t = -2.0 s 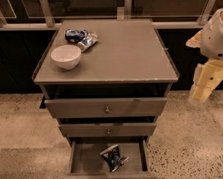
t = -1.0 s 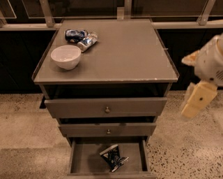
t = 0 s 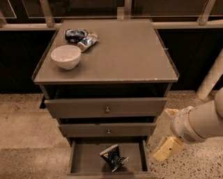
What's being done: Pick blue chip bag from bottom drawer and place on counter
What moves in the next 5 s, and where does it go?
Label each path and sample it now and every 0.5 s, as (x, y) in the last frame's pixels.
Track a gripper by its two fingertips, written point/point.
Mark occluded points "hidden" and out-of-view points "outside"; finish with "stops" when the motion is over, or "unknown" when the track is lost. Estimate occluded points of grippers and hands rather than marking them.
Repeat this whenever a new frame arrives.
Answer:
robot gripper with yellow fingers: (154, 160)/(165, 110) (151, 167)/(164, 119) (146, 178)/(159, 143) (145, 178)/(157, 149) (144, 178)/(154, 152) (137, 177)/(151, 149) (130, 171)/(147, 143) (129, 170)/(146, 143) (121, 167)/(138, 141) (115, 164)/(131, 139) (115, 165)/(131, 141)

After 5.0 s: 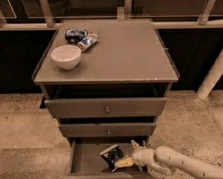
blue chip bag: (114, 158) (114, 158) (114, 158) (114, 158) (114, 158) (114, 158) (114, 158) (113, 158) (112, 158) (111, 158) (109, 158)
robot gripper with yellow fingers: (115, 165)/(131, 141) (111, 166)/(128, 143) (109, 167)/(126, 144) (108, 168)/(124, 146) (107, 169)/(123, 148) (108, 168)/(122, 150) (108, 166)/(120, 152) (109, 164)/(118, 154) (110, 162)/(116, 155) (111, 160)/(115, 156) (111, 160)/(115, 155)

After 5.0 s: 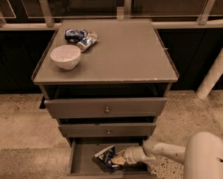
blue chip bag: (109, 158) (106, 153) (104, 149) (102, 146) (99, 144) (95, 145) (93, 144) (95, 138) (100, 122) (103, 112) (103, 106)
robot gripper with yellow fingers: (111, 160)/(115, 155) (109, 155)/(113, 149) (107, 151)/(111, 144) (105, 147)/(109, 141) (101, 145)/(106, 138) (96, 147)/(101, 140) (94, 147)/(99, 139) (96, 142)/(100, 134) (101, 128)/(106, 119) (105, 119)/(109, 109) (104, 113)/(109, 103)

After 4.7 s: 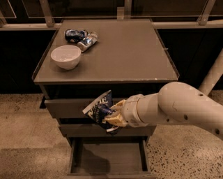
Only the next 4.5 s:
blue chip bag: (103, 112) (102, 103) (106, 87) (111, 71) (117, 63) (122, 58) (124, 55) (124, 54) (126, 58) (127, 62)
robot gripper with yellow fingers: (105, 119)/(109, 109) (103, 110)/(109, 100) (107, 94)/(113, 83) (113, 78)/(119, 67) (120, 67)/(126, 58) (124, 61)/(130, 53) (125, 58)/(132, 50) (126, 56)/(133, 49) (124, 59)/(132, 47) (122, 62)/(132, 46)

